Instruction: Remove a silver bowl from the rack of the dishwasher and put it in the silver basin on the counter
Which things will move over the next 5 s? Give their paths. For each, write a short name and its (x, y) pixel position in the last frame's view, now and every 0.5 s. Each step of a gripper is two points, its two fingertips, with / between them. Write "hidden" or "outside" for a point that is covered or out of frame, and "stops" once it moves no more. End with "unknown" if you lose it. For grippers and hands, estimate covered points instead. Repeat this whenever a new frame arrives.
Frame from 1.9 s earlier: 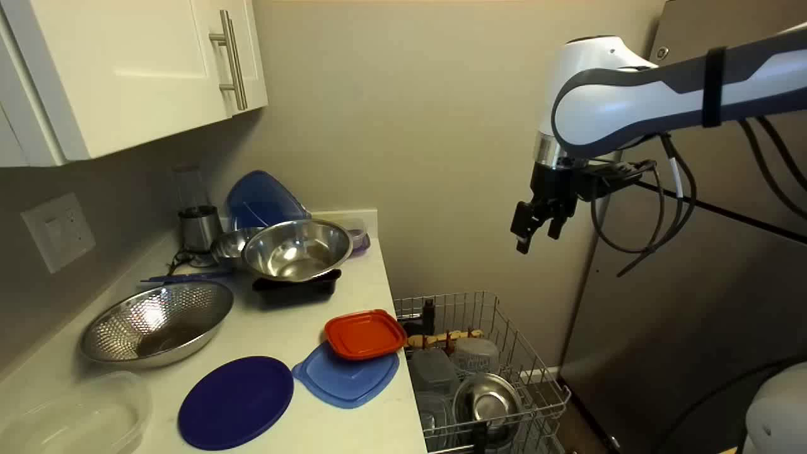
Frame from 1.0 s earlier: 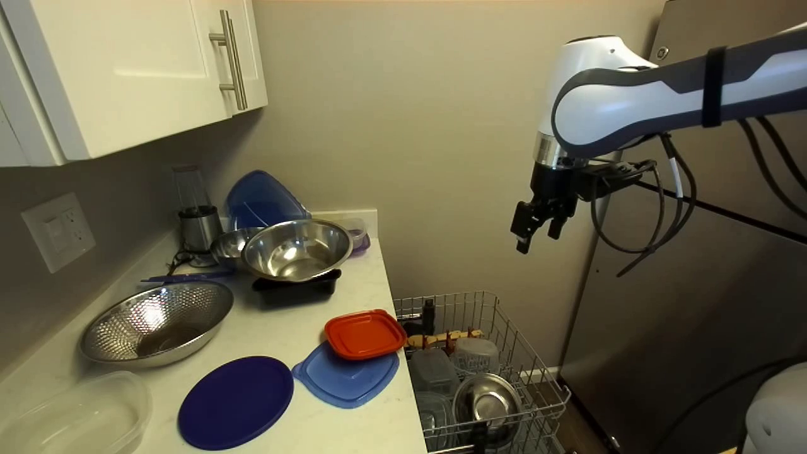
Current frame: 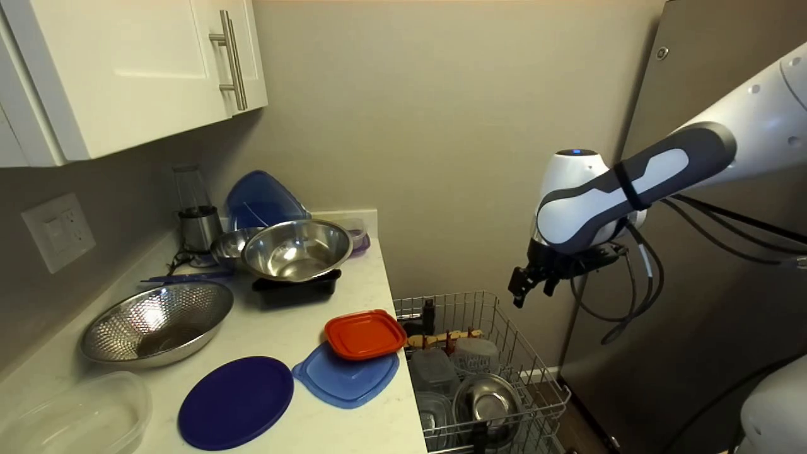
gripper: (547, 294)/(519, 304) (535, 312)/(509, 320) (519, 323)/(495, 327) (514, 324)/(492, 328) (514, 324)/(492, 328) (513, 321)/(498, 324) (516, 334)/(511, 337) (505, 344)/(505, 344) (500, 354)/(502, 352) (500, 363)/(503, 361) (501, 370)/(504, 368)

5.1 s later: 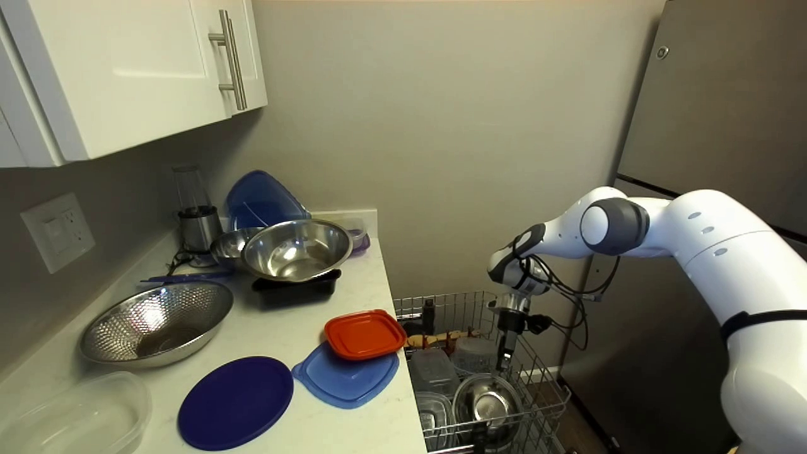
small silver bowl: (487, 406) (487, 406) (487, 406) (487, 406) (488, 404) (490, 403) (492, 401) (490, 399) (482, 395) (478, 378) (476, 353)
gripper: (501, 371)/(505, 369) (502, 377)/(506, 375) (502, 376)/(506, 374) (501, 382)/(505, 380) (500, 380)/(507, 373) (500, 379)/(508, 370) (501, 381)/(506, 376) (503, 380)/(504, 379) (494, 374)/(495, 373) (493, 363)/(495, 362) (489, 325)/(491, 324)

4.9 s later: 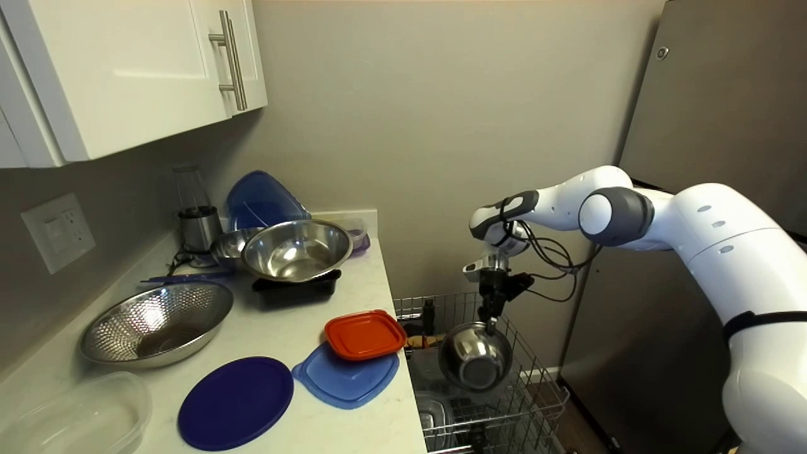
small silver bowl: (475, 357) (477, 341) (480, 328) (470, 304) (459, 281) (454, 262) (456, 258) (457, 259) (445, 259) (396, 255) (348, 262)
gripper: (490, 335)/(491, 334) (490, 314)/(492, 313) (493, 307)/(495, 306) (482, 283)/(484, 283) (472, 261)/(474, 261) (465, 241)/(467, 241) (471, 239)/(473, 240) (471, 240)/(473, 240) (460, 239)/(462, 239) (416, 235)/(419, 235) (368, 235)/(372, 236)

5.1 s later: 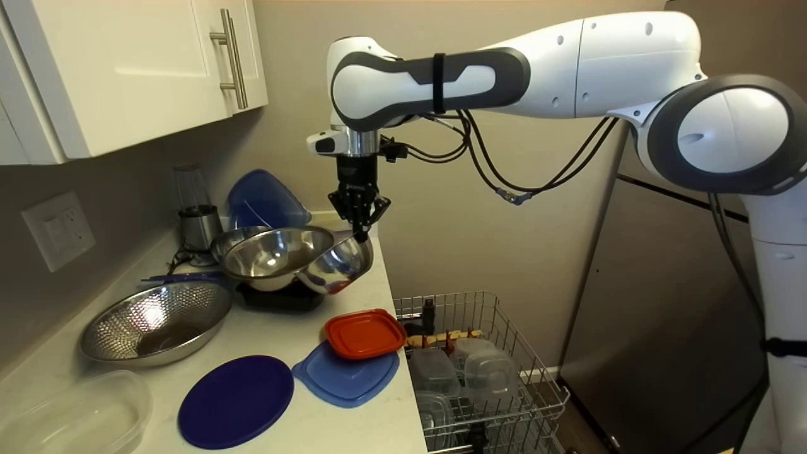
small silver bowl: (335, 265) (308, 278) (283, 296) (278, 285) (285, 254) (291, 228) (290, 223) (285, 226) (275, 238) (275, 264) (271, 270)
black plastic container: (282, 291) (271, 300) stops
gripper: (360, 239)/(364, 240) (340, 248)/(345, 248) (319, 264)/(324, 265) (321, 245)/(326, 245) (313, 222)/(318, 223) (320, 203)/(324, 204) (316, 205)/(320, 207) (311, 213)/(314, 215) (304, 230)/(307, 233) (295, 246)/(301, 251) (285, 241)/(303, 259)

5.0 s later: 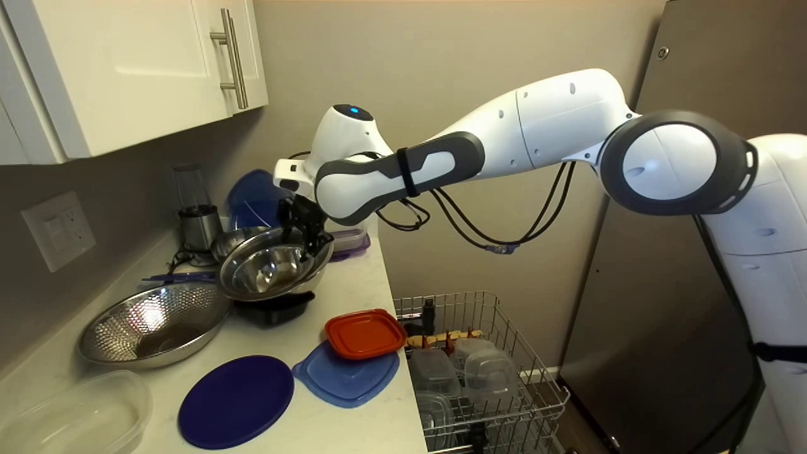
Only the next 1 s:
gripper: (285, 241)/(303, 259) (286, 232)/(312, 256) (295, 226)/(323, 250)

